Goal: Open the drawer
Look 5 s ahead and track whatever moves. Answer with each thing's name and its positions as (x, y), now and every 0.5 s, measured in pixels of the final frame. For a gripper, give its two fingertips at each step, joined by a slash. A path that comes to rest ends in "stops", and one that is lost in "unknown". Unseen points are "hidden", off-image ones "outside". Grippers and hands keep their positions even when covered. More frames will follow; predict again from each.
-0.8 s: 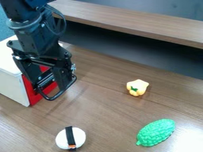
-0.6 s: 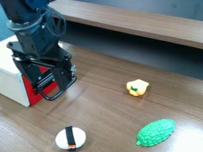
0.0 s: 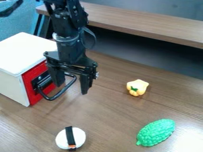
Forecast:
wooden drawer with red front and black handle: (31, 70) (31, 70) (31, 70) (31, 70) (31, 70) (33, 71) (41, 75) (49, 80) (57, 84) (59, 86) (61, 87)
black robot gripper: (59, 86)/(84, 94) (57, 87)/(81, 96) (56, 86)/(78, 96) (53, 86)/(74, 96) (50, 92)/(70, 98) (58, 97)/(76, 103) (69, 104)/(87, 111) (79, 111)/(98, 119) (90, 118)/(109, 128) (92, 121)/(111, 131) (89, 112)/(110, 124)

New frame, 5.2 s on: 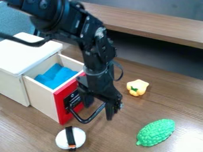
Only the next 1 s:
black robot gripper: (88, 107)/(109, 120) (84, 84)/(106, 94) (80, 65)/(104, 72)

